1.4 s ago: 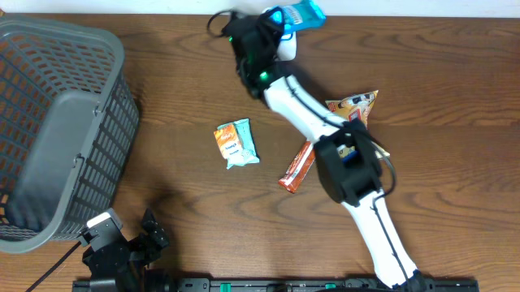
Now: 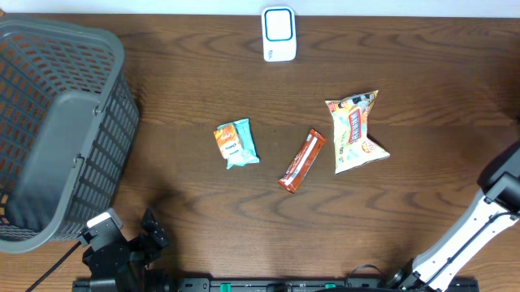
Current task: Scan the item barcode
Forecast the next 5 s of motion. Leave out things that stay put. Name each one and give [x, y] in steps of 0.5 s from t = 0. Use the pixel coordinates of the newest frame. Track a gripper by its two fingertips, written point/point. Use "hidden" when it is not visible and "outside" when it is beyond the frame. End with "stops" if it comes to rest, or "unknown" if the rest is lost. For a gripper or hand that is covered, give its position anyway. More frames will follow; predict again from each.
yellow snack bag: [355, 131] [355, 131] [355, 131] [355, 131] [355, 131] [355, 131] [360, 136] [366, 141] [358, 148] [303, 159] [292, 149]
red snack bar: [302, 161] [302, 161] [302, 161] [302, 161] [302, 161] [302, 161] [302, 161] [302, 161] [299, 160] [288, 160] [280, 161]
robot's right gripper: outside outside [483, 4]/outside [339, 66]/[386, 70] [315, 106]/[355, 101] [325, 121]/[354, 113] [338, 134]/[368, 128] [341, 140]/[371, 134] [346, 146]/[346, 146] [290, 150]/[290, 150] [283, 138]/[283, 138]

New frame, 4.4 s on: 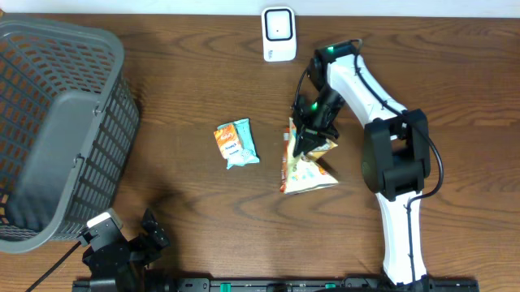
yellow snack bag: [307, 161] [287, 151] [311, 140] [326, 127] [333, 115] [333, 116] [334, 116] [333, 117] [331, 119] stops
robot's right gripper: [297, 155]/[297, 155] [281, 140]/[281, 140] [312, 123]/[312, 123] [329, 110]/[330, 110] [340, 99]/[354, 104] [345, 96]/[345, 96] [339, 135]/[339, 135] [312, 157]/[312, 157] [309, 103]/[309, 103] [326, 125]/[326, 125] [322, 125]/[322, 125]

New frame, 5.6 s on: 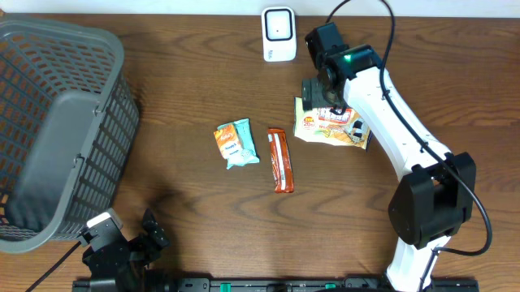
yellow snack bag: [331, 123] [331, 123] [331, 118] [337, 126] [333, 136] [325, 140] [323, 141] [322, 141] [322, 141] [335, 136] [299, 154]
robot's right gripper: [314, 100]/[354, 98] [321, 122]/[352, 99] [319, 133]/[346, 106] [327, 139]/[351, 112] [314, 145]/[346, 133] [299, 129]/[336, 126] [286, 143]/[321, 129] [304, 143]/[336, 129] [302, 149]/[331, 135] [319, 144]/[324, 141] [287, 151]/[287, 151]

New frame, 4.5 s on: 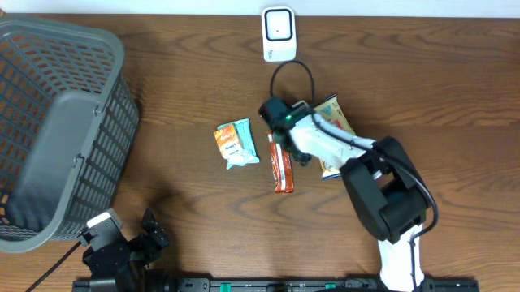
yellow snack bag: [335, 136] [299, 154] [267, 168] [273, 174] [275, 174] [279, 172] [287, 165] [286, 173] [272, 200] [269, 206] [269, 206]
red snack bar: [280, 161] [280, 161] [280, 161] [288, 159] [294, 158] [298, 158] hidden [296, 156] stops
small orange tissue pack: [228, 141] [228, 141] [228, 141] [226, 134] [207, 127] [193, 122] stops
robot's right gripper: [319, 144]/[324, 141] [287, 151]/[287, 151] [262, 162]/[262, 162] [279, 162]/[280, 161] [262, 172]/[289, 160] [268, 175]/[274, 172] [283, 163]/[283, 163] [283, 157]/[283, 157] [275, 183]/[296, 158] [255, 204]/[277, 172] [249, 225]/[270, 190]

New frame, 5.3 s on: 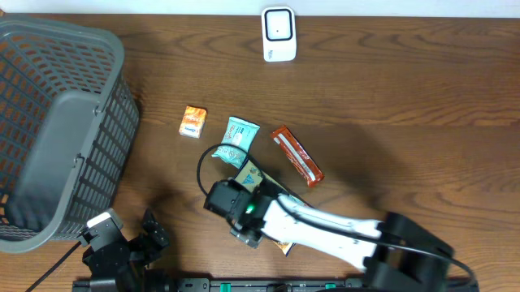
yellow snack bag: [269, 206] [264, 211] [253, 217] [245, 222] [242, 206] [246, 191] [256, 188] [258, 191] [266, 192] [283, 180] [314, 144]
robot's right gripper: [249, 226]/[271, 193] [261, 224]/[284, 195] [269, 211]/[269, 211] [244, 230]/[244, 230] [235, 223]/[235, 223] [250, 195]/[250, 194] [255, 198]/[254, 198] [255, 199]/[255, 199] [262, 200]/[262, 200] [279, 191]/[279, 191] [307, 147]/[307, 146]

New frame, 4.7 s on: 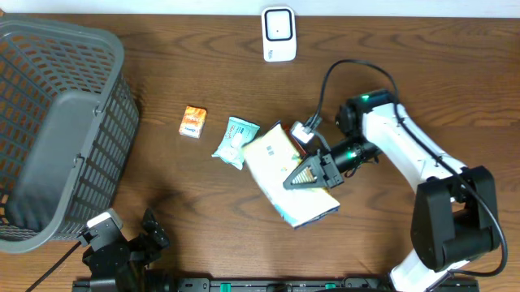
yellow snack bag: [289, 175] [330, 123] [346, 76] [322, 48] [305, 35] [311, 36] [338, 41] [412, 49] [515, 114] [518, 126] [518, 126]
robot's right gripper: [286, 184]/[286, 184] [327, 126]/[327, 126] [342, 79]/[343, 79] [315, 47]/[315, 47] [301, 32]/[301, 32] [307, 39]/[307, 39] [325, 53]/[325, 53] [425, 51]/[425, 51] outside [510, 90]/outside [431, 15]/[463, 33]

